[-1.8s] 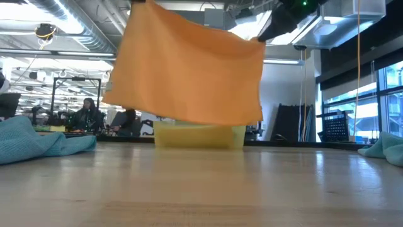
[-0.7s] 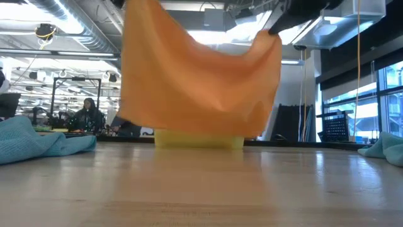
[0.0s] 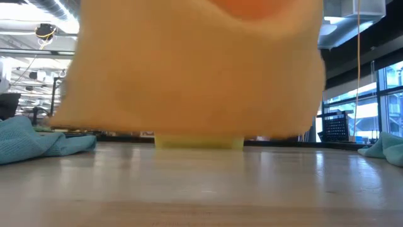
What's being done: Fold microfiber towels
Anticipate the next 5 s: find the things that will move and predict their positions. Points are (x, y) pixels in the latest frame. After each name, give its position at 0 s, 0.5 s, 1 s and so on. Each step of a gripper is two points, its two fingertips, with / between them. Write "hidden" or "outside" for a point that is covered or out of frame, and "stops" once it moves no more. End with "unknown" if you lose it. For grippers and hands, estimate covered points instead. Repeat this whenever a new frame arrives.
orange microfiber towel: (192, 68) (217, 104) (202, 120) (197, 124) (193, 127) (194, 135) (194, 145) (194, 147) (195, 147) (197, 148) (204, 148)
robot's left gripper: outside (132, 34)/(132, 34) (126, 80)/(126, 80) (136, 78)/(136, 78) (123, 83)/(123, 83) (110, 106)/(110, 106) (106, 106)/(103, 106) (128, 85)/(123, 84) (127, 127)/(123, 127) (125, 145)/(125, 145) (129, 154)/(129, 154)
robot's right gripper: outside (297, 47)/(297, 47) (284, 92)/(284, 92) (269, 88)/(269, 88) (281, 114)/(281, 114) (295, 129)/(295, 128) (300, 128)/(294, 126) (287, 123)/(284, 120) (275, 116)/(275, 116) (263, 136)/(263, 136) (287, 148)/(287, 148)

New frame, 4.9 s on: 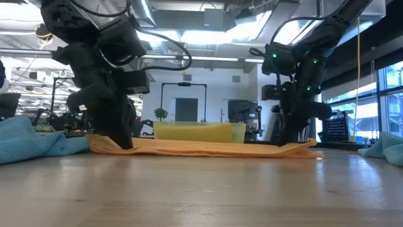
orange microfiber towel: (199, 148) (222, 150) (241, 155) (247, 157) (250, 157) (255, 160) (261, 164) (261, 164) (259, 164) (250, 164) (219, 166)
robot's left gripper: (127, 155)/(127, 155) (140, 149)/(140, 150) (172, 120)/(171, 121) (149, 128)/(147, 129) (134, 146)/(134, 146) (154, 143)/(154, 144) (167, 126)/(166, 126) (180, 107)/(179, 107) (211, 145)/(211, 145) (200, 174)/(200, 175) (145, 170)/(144, 170)
robot's right gripper: (280, 146)/(280, 146) (311, 155)/(311, 155) (348, 141)/(348, 141) (274, 123)/(274, 123) (319, 160)/(319, 160) (334, 153)/(334, 153) (314, 139)/(313, 140) (227, 119)/(227, 119) (213, 127)/(213, 127) (218, 150)/(218, 150) (240, 157)/(240, 157)

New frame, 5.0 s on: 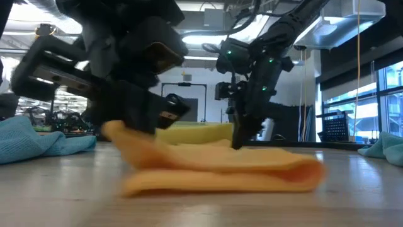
orange microfiber towel: (219, 166) (205, 171) (205, 171) (205, 171) (205, 171) (196, 167) (186, 162) (180, 155) (180, 145) (180, 141) (180, 141)
robot's left gripper: (145, 170)/(144, 170) (170, 121)/(164, 121) (161, 74)/(147, 70) (170, 60)/(157, 55) (175, 54)/(163, 49) (178, 54)/(167, 49) (178, 54)/(167, 49) (169, 68)/(143, 59) (169, 99)/(144, 98) (166, 123)/(154, 123) (149, 119)/(136, 120)
robot's right gripper: (240, 157)/(240, 157) (237, 135)/(237, 135) (262, 118)/(259, 118) (314, 101)/(264, 90) (324, 177)/(258, 139) (299, 202)/(241, 154) (257, 177)/(254, 174) (225, 148)/(224, 148) (214, 116)/(214, 116) (209, 118)/(209, 118) (208, 118)/(208, 118)

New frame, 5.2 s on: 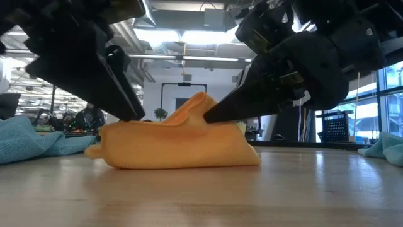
orange microfiber towel: (180, 141) (180, 141) (180, 141) (176, 141) (182, 114) (190, 117) (197, 128) (201, 138) (200, 145) stops
robot's left gripper: (141, 116)/(131, 118) (132, 136)/(120, 137) (128, 149)/(117, 152) (122, 164)/(112, 168) (104, 91)/(103, 91) (114, 78)/(114, 78) (158, 90)/(158, 90) (158, 125)/(158, 125) (159, 140)/(159, 140) (160, 128)/(158, 130) (169, 103)/(169, 104)
robot's right gripper: (208, 118)/(208, 118) (208, 118)/(207, 118) (208, 118)/(208, 118) (209, 119)/(209, 119) (257, 111)/(256, 112) (230, 87)/(230, 87) (220, 101)/(220, 101) (216, 122)/(216, 122) (209, 140)/(210, 140) (206, 136)/(210, 136) (215, 119)/(222, 118)

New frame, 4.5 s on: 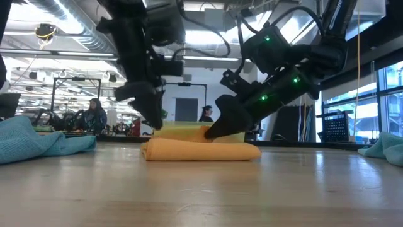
robot's left gripper: (160, 128)/(158, 130) (169, 103)/(169, 104) (190, 103)/(191, 103) (180, 131)/(180, 131) (190, 120)/(190, 120) (200, 92)/(199, 92) (179, 122)/(171, 127) (178, 127)/(164, 137) (178, 138)/(162, 153) (181, 145)/(167, 164) (174, 159)/(167, 170)
robot's right gripper: (206, 136)/(210, 136) (215, 119)/(222, 118) (207, 118)/(209, 117) (209, 139)/(209, 139) (207, 126)/(207, 126) (225, 113)/(221, 112) (262, 145)/(242, 133) (272, 151)/(250, 135) (270, 157)/(250, 138) (266, 154)/(248, 135) (271, 154)/(249, 134)

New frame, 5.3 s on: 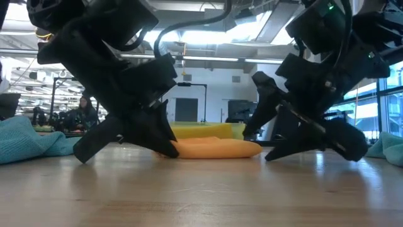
orange microfiber towel: (207, 148) (206, 148) (206, 148) (207, 146) (202, 134) (194, 134) (184, 134) (182, 139) (181, 144) stops
robot's left gripper: (170, 166)/(169, 167) (170, 167)/(170, 167) (171, 166)/(171, 166) (165, 158)/(165, 158) (151, 117)/(151, 117) (132, 102)/(132, 102) (126, 114)/(126, 114) (140, 131)/(140, 131) (140, 139)/(139, 139) (146, 128)/(142, 127) (138, 104)/(132, 103)
robot's right gripper: (267, 161)/(245, 137) (257, 162)/(240, 139) (253, 158)/(243, 144) (270, 164)/(269, 163) (273, 141)/(272, 141) (281, 113)/(279, 113) (232, 105)/(231, 106) (221, 127)/(221, 127) (217, 144)/(216, 144) (217, 134)/(215, 133) (233, 119)/(220, 113)

